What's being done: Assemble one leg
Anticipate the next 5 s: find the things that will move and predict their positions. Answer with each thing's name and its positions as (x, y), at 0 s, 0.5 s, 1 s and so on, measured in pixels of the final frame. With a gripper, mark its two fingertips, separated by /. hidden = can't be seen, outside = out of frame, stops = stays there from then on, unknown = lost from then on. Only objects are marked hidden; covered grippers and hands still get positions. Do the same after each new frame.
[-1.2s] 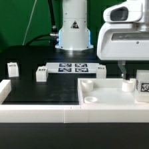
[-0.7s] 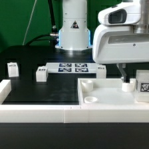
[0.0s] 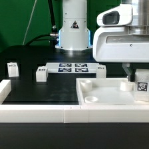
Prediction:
gripper: (136, 81)/outside (134, 81)/(145, 84) (137, 80)/(142, 84) (136, 79)/(142, 85) (131, 77)/outside (130, 80)/outside (129, 83)/outside (137, 83)/outside (136, 82)/outside (139, 81)/(146, 85) (142, 80)/(142, 85)

